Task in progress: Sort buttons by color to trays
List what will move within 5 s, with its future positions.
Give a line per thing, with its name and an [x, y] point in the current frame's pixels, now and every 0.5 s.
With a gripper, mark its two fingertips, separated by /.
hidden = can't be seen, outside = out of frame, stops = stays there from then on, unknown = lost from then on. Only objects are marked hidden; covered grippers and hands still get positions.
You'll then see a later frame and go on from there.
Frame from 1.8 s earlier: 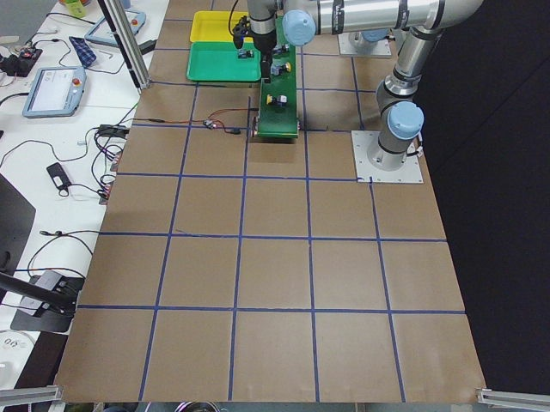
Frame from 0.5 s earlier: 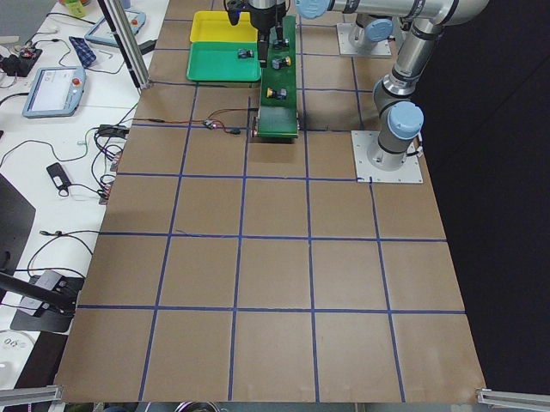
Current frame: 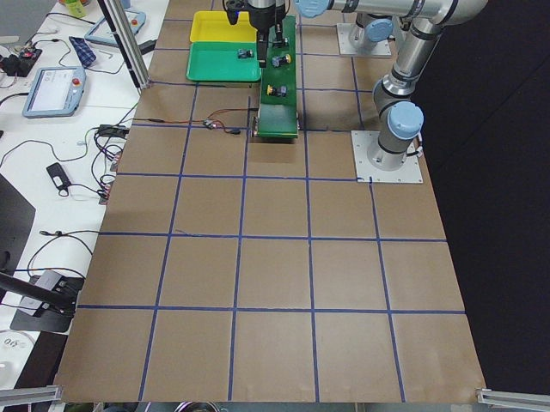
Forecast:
green push button: [280, 42] [259, 44] [244, 48] [242, 58] [239, 68] stops
yellow push button: [281, 60] [281, 58] [281, 56] [281, 53] [281, 51] [281, 49] [281, 46] [281, 44] [281, 42] [282, 40] [261, 29]
yellow push button: [277, 91] [277, 88] [277, 86] [277, 83] [277, 80] [277, 77] [277, 74] [277, 72] [277, 69] [278, 66] [278, 64]
robot's right gripper: [281, 48]/[281, 43] [265, 43]/[265, 38] [241, 53]/[241, 49] [243, 46]/[242, 38] [265, 21]/[262, 11] [283, 31]/[280, 21] [284, 37]/[282, 26] [284, 42]/[282, 32] [283, 44]/[281, 34] [282, 45]/[281, 40] [270, 36]/[269, 33]

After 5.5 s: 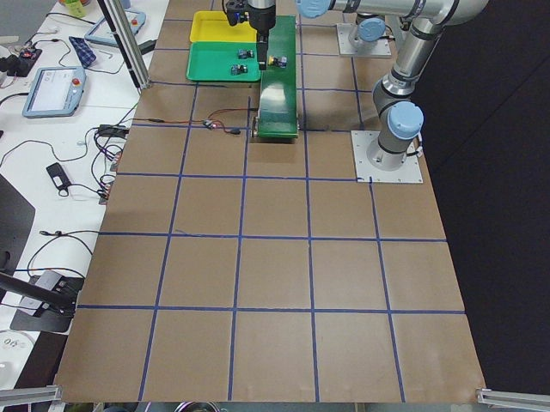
yellow push button: [240, 17] [236, 27] [232, 35] stops
yellow push button: [278, 61] [278, 59] [278, 56] [278, 54] [278, 51] [278, 49] [278, 46] [278, 44] [278, 41] [278, 39] [276, 36]
robot's right gripper: [243, 23]/[243, 20] [237, 24]/[238, 19] [248, 18]/[248, 8] [274, 26]/[274, 16] [282, 35]/[282, 24] [282, 35]/[282, 25] [283, 38]/[284, 27] [283, 40]/[284, 29] [283, 40]/[284, 29] [283, 43]/[284, 32] [281, 44]/[281, 37]

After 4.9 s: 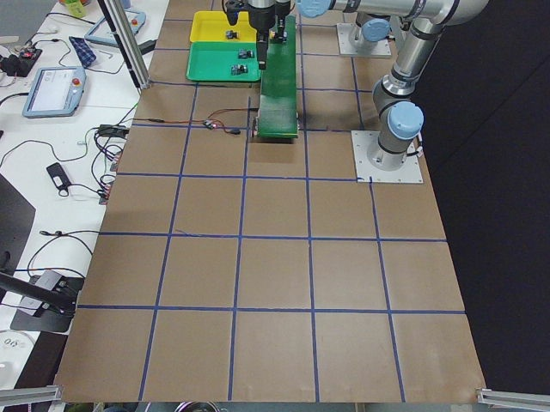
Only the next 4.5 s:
yellow push button: [278, 37] [262, 32] [247, 27] [236, 23] stops
robot's right gripper: [281, 44]/[281, 36] [267, 34]/[268, 29] [243, 24]/[243, 19] [239, 24]/[241, 17] [253, 4]/outside outside outside stops

